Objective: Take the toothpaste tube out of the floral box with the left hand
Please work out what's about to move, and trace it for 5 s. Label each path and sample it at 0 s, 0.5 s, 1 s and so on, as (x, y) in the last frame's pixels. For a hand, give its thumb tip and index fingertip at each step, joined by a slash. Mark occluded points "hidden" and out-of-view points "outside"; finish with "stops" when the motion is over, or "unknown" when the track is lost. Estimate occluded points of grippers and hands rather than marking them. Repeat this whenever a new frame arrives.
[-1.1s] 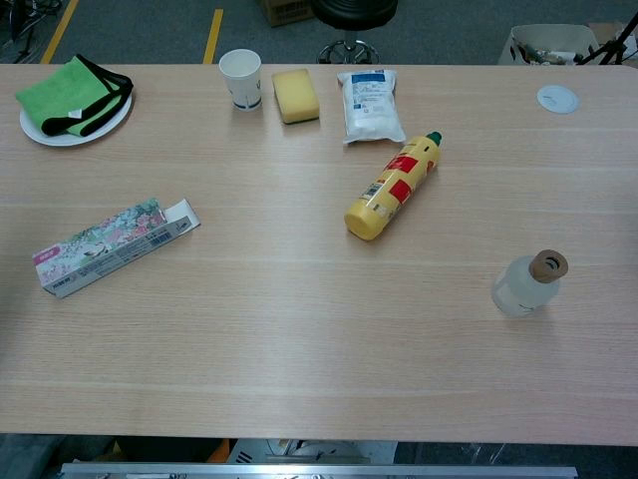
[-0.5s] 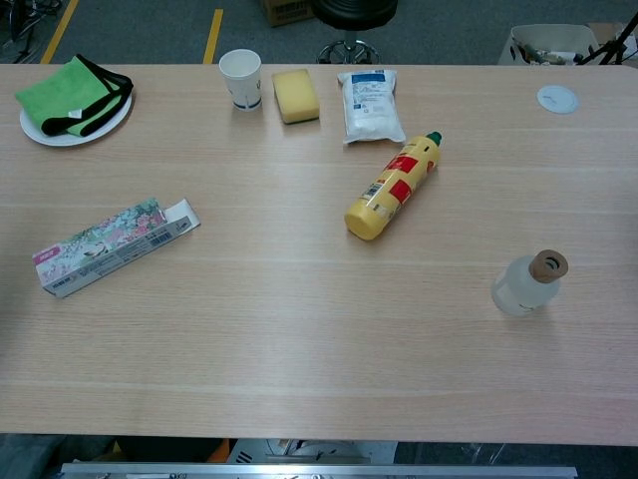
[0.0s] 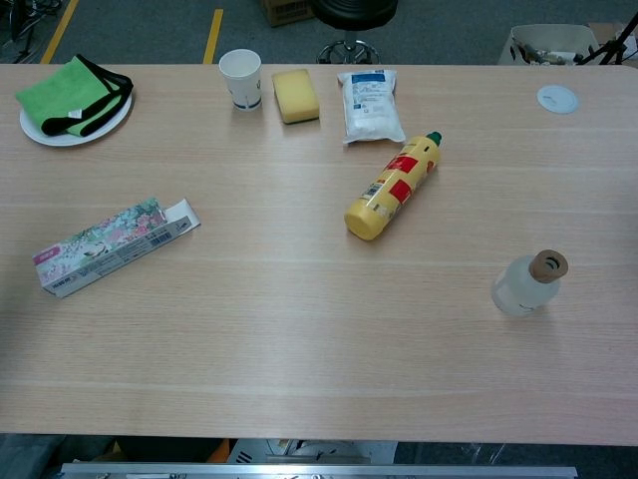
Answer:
floral toothpaste box: (113, 249) (113, 249) (113, 249) (113, 249) (113, 249) (113, 249) (113, 248) (115, 245) (114, 231) (96, 198) (84, 169)
left robot hand: outside (23, 246)/(35, 165) (59, 275)/(77, 179) (82, 274)/(94, 182) (92, 279)/(102, 194) (96, 279)/(107, 202) (98, 277)/(105, 214) (99, 272)/(103, 220) (97, 259)/(102, 205) (72, 228)/(90, 170) (40, 195)/(81, 139)

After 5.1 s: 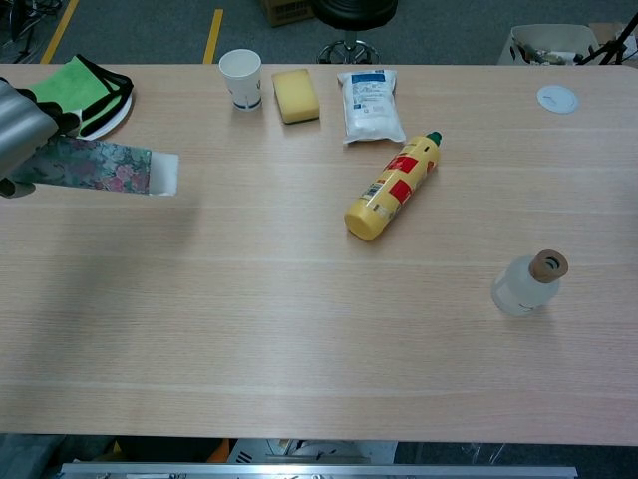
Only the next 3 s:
floral toothpaste box: (82, 164) (82, 146) (84, 131) (84, 138) (105, 197) (142, 243) (142, 243)
floral toothpaste tube: hidden hidden (217, 177) (260, 192) stops
left robot hand: (34, 189)/(79, 133) (25, 164)/(88, 119) (22, 148)/(84, 102) (27, 160)/(70, 106) (38, 208)/(78, 127) (56, 193)/(77, 102) (30, 201)/(34, 115)

